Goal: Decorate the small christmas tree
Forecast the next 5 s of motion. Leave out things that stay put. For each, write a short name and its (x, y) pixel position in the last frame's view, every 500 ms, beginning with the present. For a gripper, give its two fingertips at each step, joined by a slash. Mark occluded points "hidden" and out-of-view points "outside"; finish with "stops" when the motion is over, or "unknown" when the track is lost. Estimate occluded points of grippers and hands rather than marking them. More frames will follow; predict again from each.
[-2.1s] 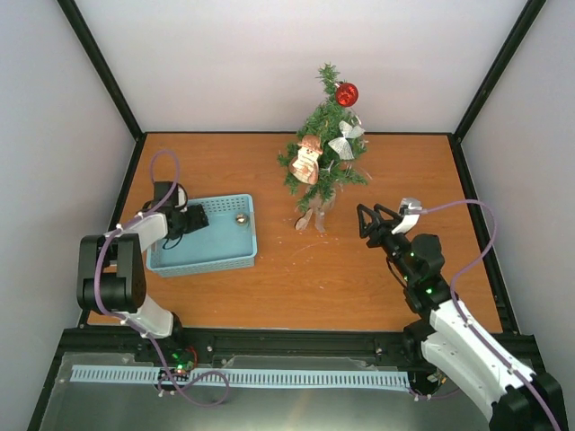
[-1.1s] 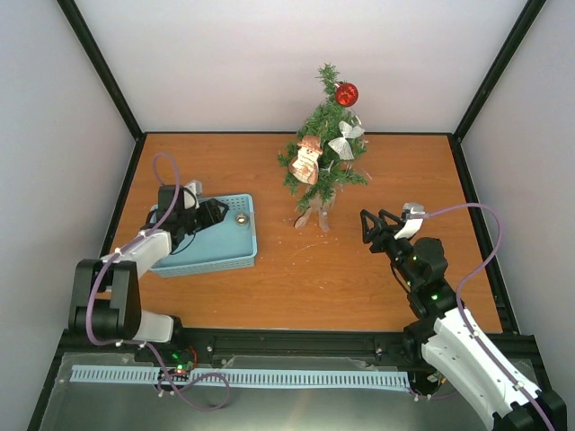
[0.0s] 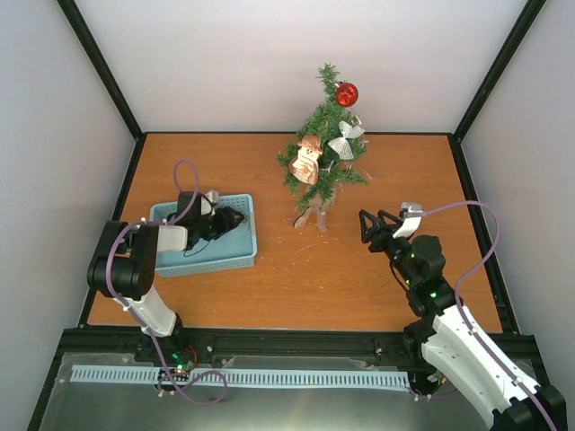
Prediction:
robot's left gripper: (232, 224)/(244, 217) (238, 220)/(244, 217) (231, 212)/(239, 210) (233, 199)/(239, 200) (241, 206)/(244, 209) (241, 216)/(242, 219) stops
robot's right gripper: (361, 211)/(379, 211) (362, 209)/(379, 209) (360, 208)/(378, 207) (324, 221)/(338, 210) (278, 245)/(284, 233) (265, 231)/(271, 221) (260, 223)/(267, 213) (257, 226)/(264, 216) (254, 231)/(263, 217) (256, 229)/(260, 224) (265, 230)/(265, 229)

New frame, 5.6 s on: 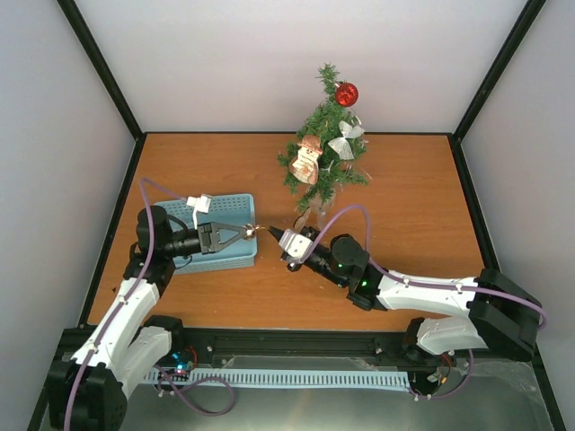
small silver bauble: (249, 231) (253, 230) (257, 229) (261, 228) (265, 228) (269, 227) (273, 226) (277, 225) (281, 224) (285, 224) (289, 223)
robot's left gripper: (245, 231)/(246, 231) (244, 231)/(246, 231) (240, 221)/(243, 228) (249, 213)/(250, 223) (268, 220)/(268, 224) (269, 224)/(269, 224) (273, 222)/(272, 231) (278, 227)/(278, 230) (278, 227)/(278, 230) (279, 229)/(279, 229) (279, 224)/(279, 224)
robot's right gripper: (269, 229)/(270, 228) (268, 226)/(268, 226) (270, 216)/(270, 215) (274, 220)/(274, 219) (274, 223)/(274, 222) (274, 223)/(274, 222) (277, 223)/(278, 222) (278, 217)/(278, 217) stops

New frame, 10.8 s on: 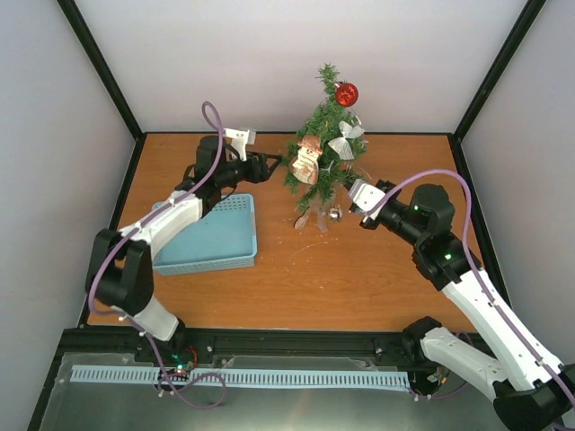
small silver bauble: (334, 214) (348, 208) (348, 202) (347, 199) (345, 210) (345, 210) (339, 219) (322, 221) (308, 225) (300, 227) (297, 227)
robot's left gripper: (265, 156)/(280, 158) (278, 149)/(288, 152) (281, 163)/(286, 164) (284, 165)/(284, 165) (292, 179)/(292, 179) (298, 193)/(298, 193) (295, 193)/(302, 196) (290, 195)/(295, 203) (294, 213)/(294, 223) stops
robot's right gripper: (346, 183)/(347, 183) (351, 185)/(351, 184) (353, 185)/(353, 184) (354, 185)/(355, 184) (356, 183)/(357, 182) (358, 183)/(359, 182) (355, 188)/(356, 187) (335, 197)/(335, 196) (310, 204)/(310, 203) (300, 203)/(301, 202) (298, 203)/(298, 202)

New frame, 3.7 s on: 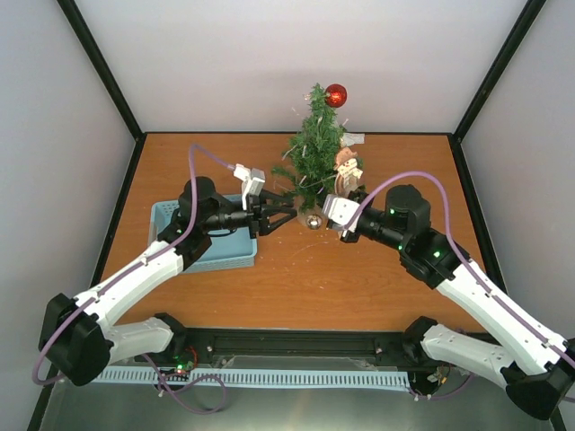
small silver bauble: (314, 222) (303, 227) (297, 227) (297, 227) (298, 225) (297, 225) (298, 226) (302, 229) (300, 229) (300, 224) (297, 223)
robot's left gripper: (294, 204)/(297, 213) (295, 215)/(295, 224) (296, 215)/(296, 221) (298, 213)/(298, 218) (297, 210)/(297, 216) (297, 211)/(297, 211) (300, 213)/(300, 213) (301, 217)/(301, 217) (300, 214)/(300, 214) (298, 209)/(298, 209) (295, 205)/(295, 205)
robot's right gripper: (319, 202)/(319, 201) (305, 203)/(306, 202) (298, 203)/(299, 202) (297, 203)/(298, 203) (297, 204)/(297, 203) (299, 202)/(299, 201) (306, 207)/(306, 207) (308, 211)/(309, 211) (310, 212)/(310, 211) (309, 209)/(309, 208) (308, 207)/(308, 206)

